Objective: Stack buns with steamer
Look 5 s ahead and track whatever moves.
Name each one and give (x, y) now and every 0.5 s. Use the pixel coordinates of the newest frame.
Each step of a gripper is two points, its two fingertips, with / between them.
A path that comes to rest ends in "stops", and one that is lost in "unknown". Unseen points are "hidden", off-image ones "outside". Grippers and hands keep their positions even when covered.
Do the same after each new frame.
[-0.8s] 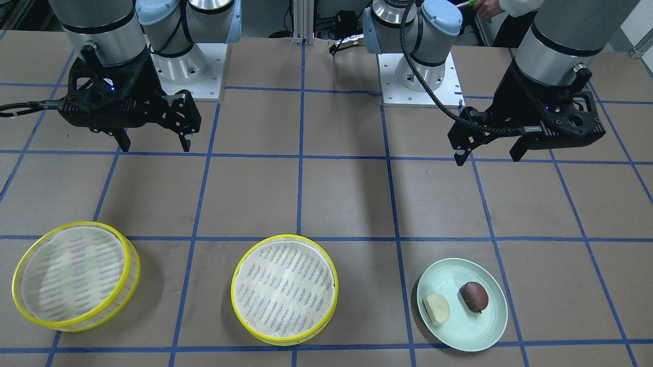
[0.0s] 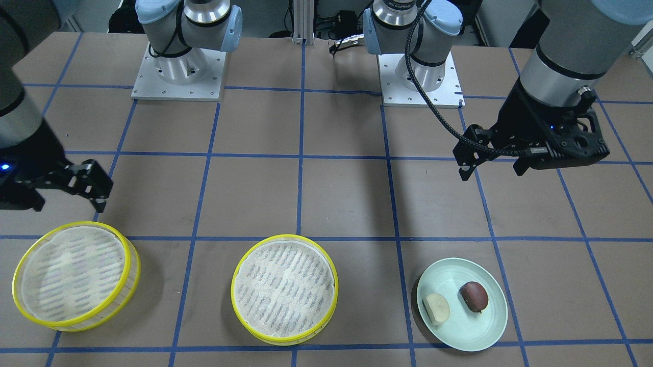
yellow-rimmed steamer tray: (77, 276) (77, 276) (77, 276) (75, 277) (71, 278) (75, 277) (97, 273) (119, 268) (164, 265) (216, 262) (262, 272)
white bun: (437, 308) (437, 308) (437, 308) (437, 308) hidden hidden hidden (318, 300) (306, 301) (289, 303) hidden
robot's left gripper: (512, 174)/(463, 179) (502, 241)/(457, 248) (486, 290)/(448, 298) (463, 303)/(434, 309) (446, 307)/(429, 311) (440, 313)/(437, 315) (359, 307)/(356, 309) (322, 294)/(313, 297) (331, 285)/(298, 295) (381, 292)/(343, 302) (476, 298)/(438, 308)
robot's right gripper: (104, 207)/(48, 205) (39, 262)/outside (31, 277)/outside (30, 279)/(13, 281) (24, 280)/(20, 280) (13, 279)/(9, 280) (24, 272)/(19, 272) (58, 264)/(53, 264) (106, 254)/(101, 253) (157, 248)/(153, 248) (213, 254)/(208, 253)

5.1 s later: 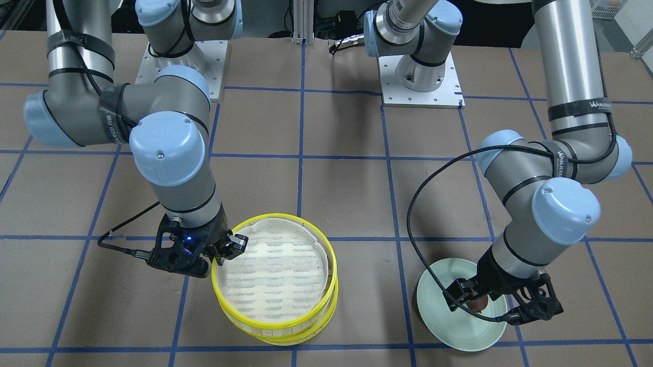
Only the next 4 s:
brown bun: (474, 297) (474, 297) (474, 299) (443, 303) (399, 306) (338, 295) (295, 293) (273, 303) (268, 305)
robot's left gripper: (488, 296)/(451, 306) (494, 293)/(461, 303) (480, 294)/(459, 300) (470, 304)/(463, 307) (400, 307)/(396, 310) (322, 292)/(316, 296) (312, 277)/(288, 289) (360, 270)/(320, 280) (460, 249)/(415, 254)
robot's right gripper: (221, 260)/(217, 259) (232, 269)/(228, 268) (233, 268)/(228, 267) (235, 268)/(224, 265) (226, 248)/(184, 242) (170, 157)/(114, 158) (170, 122)/(112, 124) (193, 122)/(136, 123) (192, 123)/(136, 124)

